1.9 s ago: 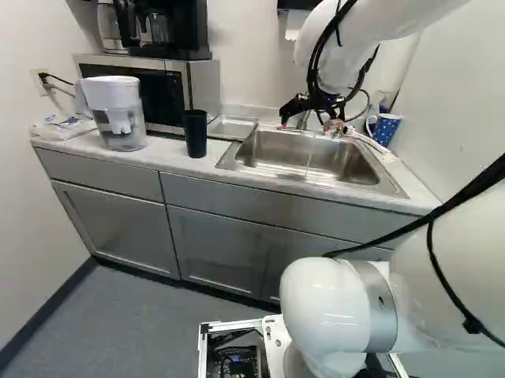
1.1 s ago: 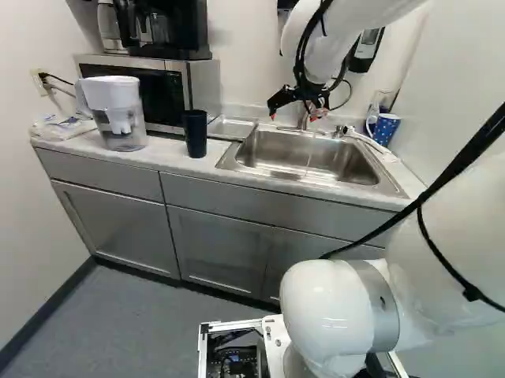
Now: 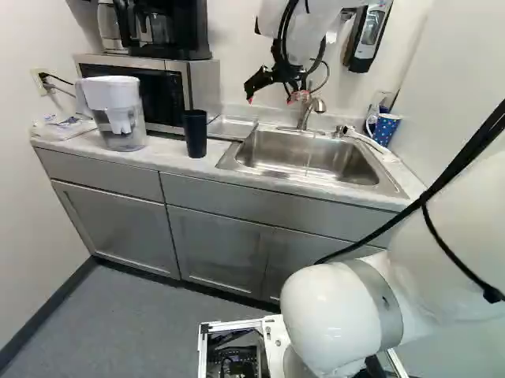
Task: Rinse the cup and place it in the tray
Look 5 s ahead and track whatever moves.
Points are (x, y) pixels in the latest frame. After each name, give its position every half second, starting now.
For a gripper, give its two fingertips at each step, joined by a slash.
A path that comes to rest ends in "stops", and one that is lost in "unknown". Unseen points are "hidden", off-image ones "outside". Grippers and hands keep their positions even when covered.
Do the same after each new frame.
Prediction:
black robot gripper: (249, 103)/(289, 102) (238, 92)/(278, 91) (224, 89)/(264, 89) (210, 86)/(250, 86) (195, 84)/(235, 84) (180, 84)/(220, 83) (169, 85)/(211, 82) (170, 94)/(211, 90) (169, 103)/(210, 98) (168, 112)/(209, 106) (170, 121)/(210, 116)

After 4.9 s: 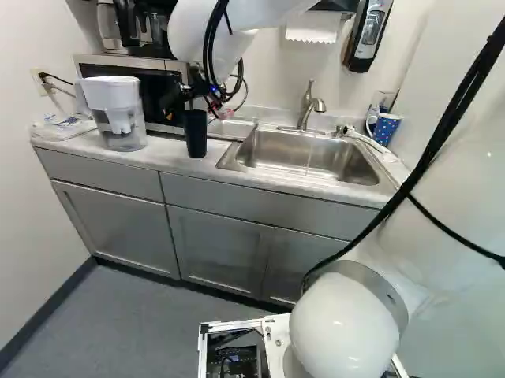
black robot gripper: (170, 120)/(210, 115) (171, 125)/(211, 121) (172, 130)/(213, 127) (173, 133)/(213, 132) (173, 136)/(213, 136) (173, 138)/(213, 138) (173, 140)/(213, 140) (173, 141)/(213, 142) (175, 143)/(213, 144) (177, 144)/(212, 146) (181, 141)/(212, 143)

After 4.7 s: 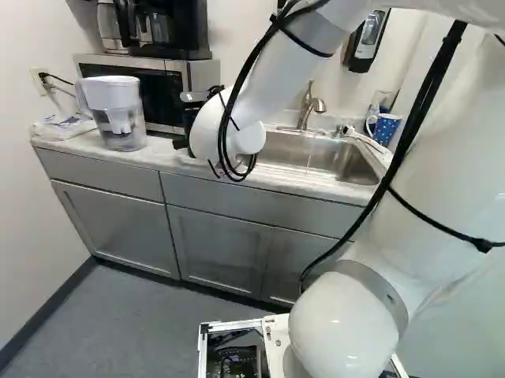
dark plastic cup: (196, 134) (198, 130) (199, 125) (201, 121) (211, 117) (222, 113) (232, 109) (241, 109) (253, 108) (264, 109) (272, 115)
black robot gripper: (178, 143)/(211, 146) (183, 139)/(212, 141) (187, 135)/(212, 137) (192, 131)/(212, 133) (202, 127)/(223, 129) (212, 123)/(233, 125) (222, 119)/(243, 121) (230, 118)/(252, 120) (242, 117)/(264, 119) (253, 118)/(274, 120) (261, 123)/(282, 125)

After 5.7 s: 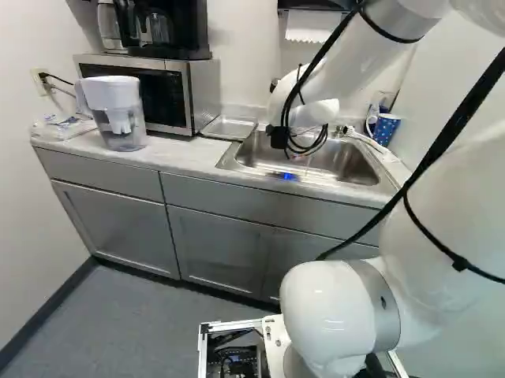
dark plastic cup: (280, 125) (287, 129) (294, 133) (301, 137) (307, 136) stops
black robot gripper: (270, 132)/(290, 135) (277, 135)/(297, 138) (284, 139)/(304, 141) (290, 142)/(311, 144) (297, 141)/(318, 143) stops

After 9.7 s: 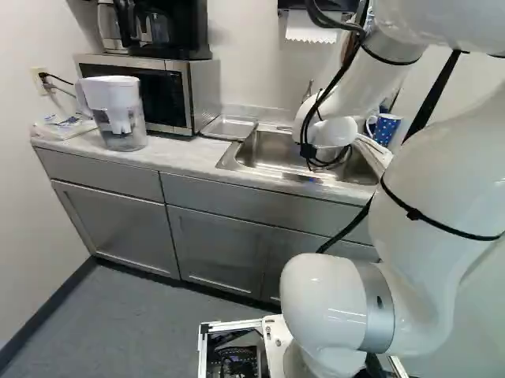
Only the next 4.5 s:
dark plastic cup: (310, 135) (310, 135) (310, 135) (310, 135) (310, 135) (310, 135) (307, 135) (300, 135) (291, 130) (284, 120)
black robot gripper: (300, 140)/(320, 143) (300, 140)/(320, 143) (300, 140)/(320, 143) (300, 140)/(320, 143) (300, 140)/(320, 143) (299, 140)/(320, 143) (297, 140)/(318, 143) (290, 140)/(310, 142) (281, 135)/(302, 137) (274, 127)/(294, 129)

